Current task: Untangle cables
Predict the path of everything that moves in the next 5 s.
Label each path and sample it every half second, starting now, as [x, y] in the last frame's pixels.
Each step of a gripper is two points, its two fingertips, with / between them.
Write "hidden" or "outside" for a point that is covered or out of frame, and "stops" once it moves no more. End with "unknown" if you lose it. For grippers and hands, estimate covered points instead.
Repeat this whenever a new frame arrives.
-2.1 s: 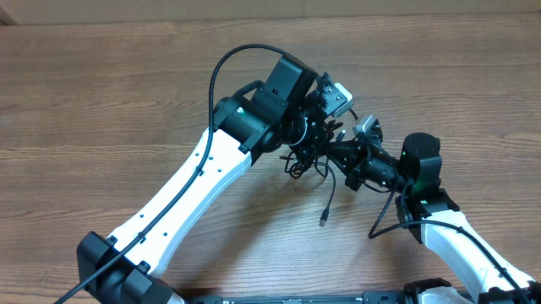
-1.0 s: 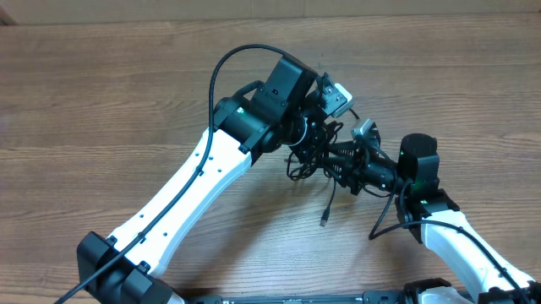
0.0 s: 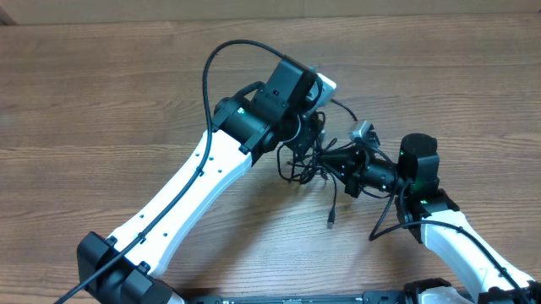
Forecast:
tangled black cables: [310, 158] [303, 152] [292, 145] [282, 142] [282, 144] [287, 151] [288, 153] [300, 159] [309, 158] stops
robot's left gripper: [305, 124]/[305, 124] [268, 118]/[268, 118] [242, 116]/[243, 116] [236, 114]/[237, 114] [241, 112]/[242, 112] [272, 126]/[273, 127] [285, 133]/[285, 134] [304, 139]/[304, 139] [310, 139]/[311, 140] stops
robot's right gripper: [319, 156]/[319, 156] [317, 142]/[317, 142] [333, 129]/[333, 129] [353, 134]/[353, 134] [343, 143]/[349, 139] [320, 167]/[328, 146] [310, 178]/[319, 148] [309, 173]/[319, 149] [310, 171]/[317, 155] [313, 170]/[314, 167] [311, 167]/[311, 167]

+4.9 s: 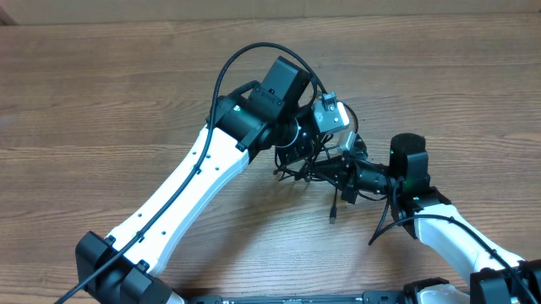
tangled black cables: [312, 158] [307, 154] [306, 146] [309, 142] [301, 137] [281, 136] [282, 139] [290, 145] [295, 149] [298, 150] [300, 151]
robot's left gripper: [313, 138]/[313, 138] [286, 117]/[286, 117] [258, 105]/[258, 105] [256, 103]/[256, 104] [254, 104]/[254, 104] [247, 101]/[247, 101] [259, 108]/[260, 108] [283, 121]/[283, 121] [300, 132]/[300, 132] [309, 135]/[309, 135] [311, 132]/[311, 132]
robot's right gripper: [312, 167]/[312, 167] [317, 160]/[317, 160] [337, 157]/[337, 157] [372, 139]/[372, 139] [396, 136]/[396, 136] [396, 140]/[397, 140] [368, 161]/[384, 140] [323, 183]/[336, 149] [313, 187]/[323, 158] [309, 191]/[317, 165] [310, 195]/[318, 170]

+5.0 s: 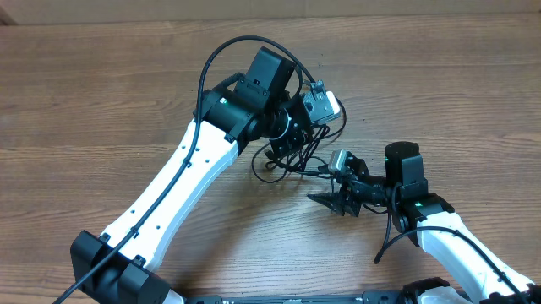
tangled black cables: [300, 151] [312, 153] [309, 151] [307, 150] [304, 149] [307, 146] [310, 145] [300, 142] [298, 145] [281, 140] [183, 108]
robot's left gripper: [311, 132]/[311, 132] [325, 132]/[325, 133] [326, 133]/[326, 133] [312, 123]/[313, 123] [290, 111]/[291, 111] [275, 107]/[275, 107] [273, 108]/[273, 108] [268, 107]/[268, 107] [285, 110]/[286, 110] [288, 104]/[289, 104] [146, 58]/[147, 58]
robot's right gripper: [310, 195]/[318, 170] [314, 190]/[320, 174] [318, 184]/[318, 182] [312, 176]/[312, 176] [313, 162]/[313, 162] [341, 148]/[341, 148] [366, 137]/[366, 137] [359, 148]/[385, 130] [353, 156]/[381, 132] [347, 167]/[370, 138] [345, 165]/[367, 141]

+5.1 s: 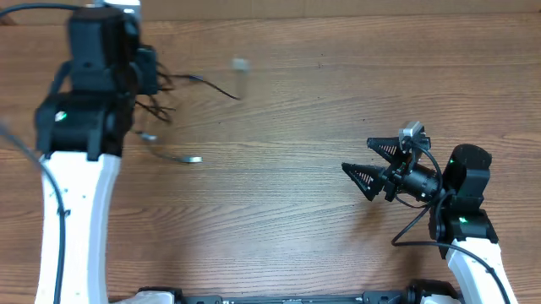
tangled black cables: [164, 102] [183, 120] [238, 144] [244, 146] [250, 147] [255, 148] [260, 149] stops
robot's left gripper: [124, 54]/[124, 54] [175, 71]/[176, 71] [264, 110]/[264, 110] [285, 117]/[317, 137] [259, 102]/[293, 118] [220, 90]/[258, 93] stops
robot's right gripper: [345, 165]/[367, 141] [345, 164]/[367, 140] [345, 164]/[367, 140] [345, 164]/[367, 140] [344, 167]/[364, 142] [350, 146]/[367, 138] [330, 145]/[344, 146] [319, 133]/[340, 131] [317, 123]/[338, 123] [317, 116]/[340, 121] [315, 94]/[342, 102]

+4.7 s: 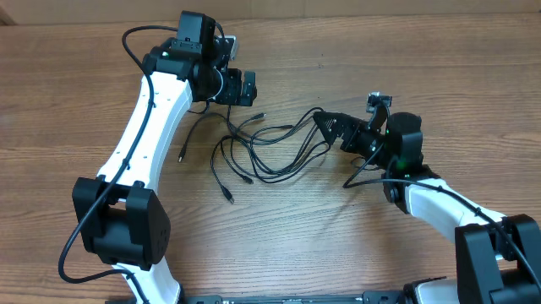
robot's right gripper: [316, 116]/[338, 121] [315, 85]/[344, 91] [312, 94]/[341, 101] [297, 98]/[325, 103] [293, 104]/[322, 107] [295, 107]/[324, 111] [298, 111]/[322, 115] [292, 115]/[311, 117] [302, 116]/[302, 116] [300, 113]/[300, 113] [316, 101]/[316, 101]

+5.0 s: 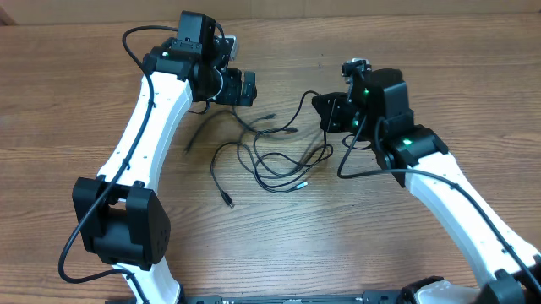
tangled black cables: [265, 147] [287, 140] [306, 133] [306, 130] [305, 130] [304, 132] [304, 135] [296, 133] [277, 128] [268, 127] [281, 132]
robot's left gripper: [217, 92]/[255, 94] [217, 92]/[255, 94] [217, 92]/[255, 94] [217, 92]/[255, 94] [224, 95]/[261, 96] [273, 104]/[303, 113] [277, 106]/[308, 118] [267, 110]/[299, 118] [204, 112]/[240, 108] [176, 120]/[213, 112] [173, 120]/[210, 112]
robot's right gripper: [316, 101]/[316, 101] [325, 81]/[325, 81] [337, 35]/[337, 35] [339, 31]/[339, 31] [339, 33]/[339, 33] [333, 37]/[333, 37] [324, 48]/[324, 48] [324, 51]/[324, 51] [337, 50]/[337, 50] [349, 48]/[349, 48] [370, 23]/[370, 23]

